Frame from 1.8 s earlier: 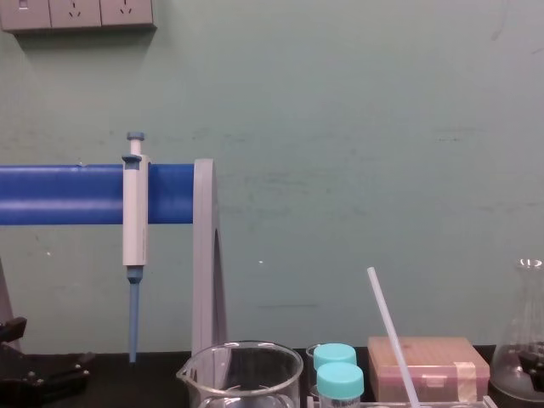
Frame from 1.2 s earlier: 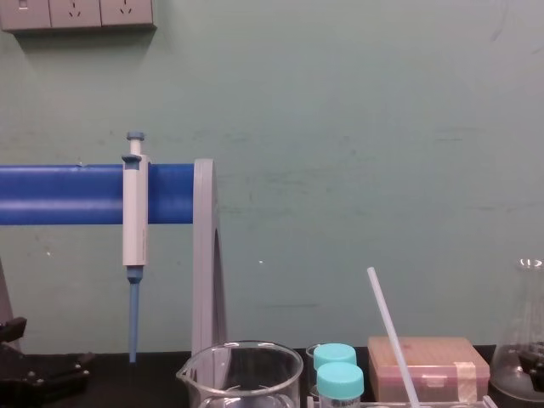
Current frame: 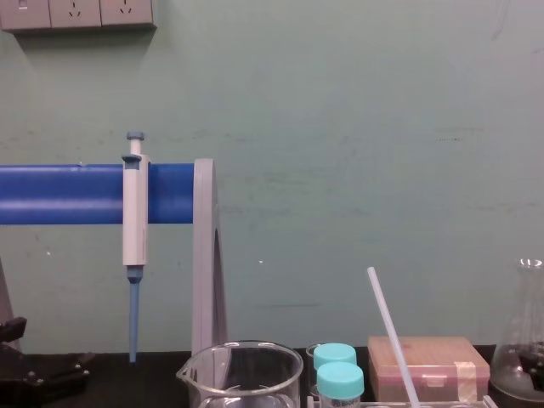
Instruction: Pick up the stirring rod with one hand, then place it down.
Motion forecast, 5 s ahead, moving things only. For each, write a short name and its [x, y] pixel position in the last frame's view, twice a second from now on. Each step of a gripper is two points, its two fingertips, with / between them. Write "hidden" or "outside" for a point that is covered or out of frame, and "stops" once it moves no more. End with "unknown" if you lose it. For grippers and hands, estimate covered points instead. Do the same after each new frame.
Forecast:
white stirring rod: [408, 384] [408, 384] [408, 384] [408, 384] [408, 384] [408, 384] [409, 384] [414, 383] [412, 370] [409, 344] [431, 277]
right black gripper: [522, 360]/[542, 350] [453, 306]/[500, 296] [380, 295]/[436, 286] [342, 311]/[396, 302] [339, 321]/[396, 310] [346, 322]/[394, 313] [358, 319]/[383, 314] [368, 317]/[378, 315] [366, 303]/[374, 301] [363, 276]/[372, 273] [388, 210]/[397, 207]

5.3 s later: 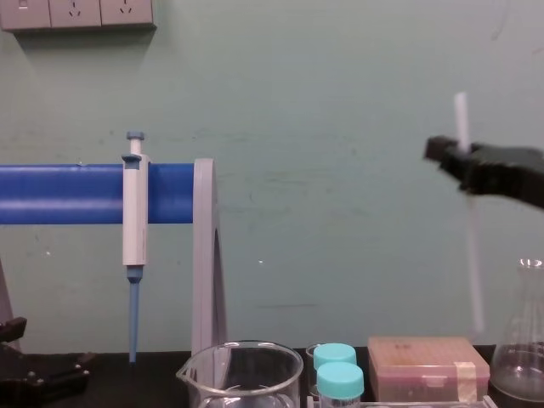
white stirring rod: [470, 213] [508, 205] [530, 203] [527, 209] [525, 213] [523, 216] [522, 218] [519, 220] [516, 223] [514, 225] [513, 227]
right black gripper: [428, 149]/[438, 145] [468, 141]/[479, 138] [491, 139]/[501, 137] [486, 145]/[497, 142] [483, 148]/[493, 146] [480, 153]/[490, 150] [478, 154]/[488, 152] [475, 156]/[486, 154] [473, 159]/[483, 156] [471, 161]/[481, 159] [469, 163]/[479, 161]

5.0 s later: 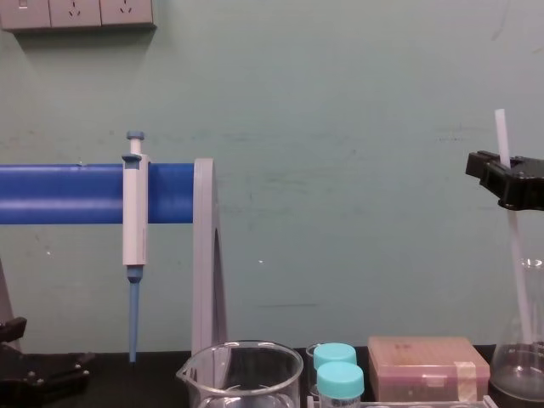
white stirring rod: [513, 227] [513, 225] [509, 229] [492, 239] [453, 256] [420, 285] [408, 306] [411, 325] [415, 344] [419, 358] [422, 364]
right black gripper: [469, 163]/[479, 161] [469, 162]/[479, 160] [465, 165]/[475, 163] [446, 175]/[456, 172] [408, 189]/[418, 186] [376, 216]/[386, 212] [365, 235]/[375, 232] [368, 254]/[378, 251] [374, 273]/[384, 270] [378, 287]/[388, 283] [380, 294]/[390, 291]

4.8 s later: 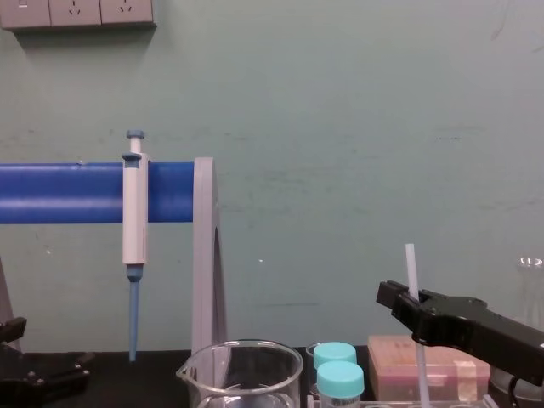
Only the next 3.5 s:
white stirring rod: [422, 364] [422, 365] [407, 367] [401, 375] [395, 382] stops
right black gripper: [380, 293]/[390, 290] [380, 295]/[390, 292] [366, 294]/[395, 289] [357, 295]/[404, 287] [369, 293]/[423, 286] [441, 282]/[505, 278] [479, 320]/[539, 317] [484, 328]/[542, 325]

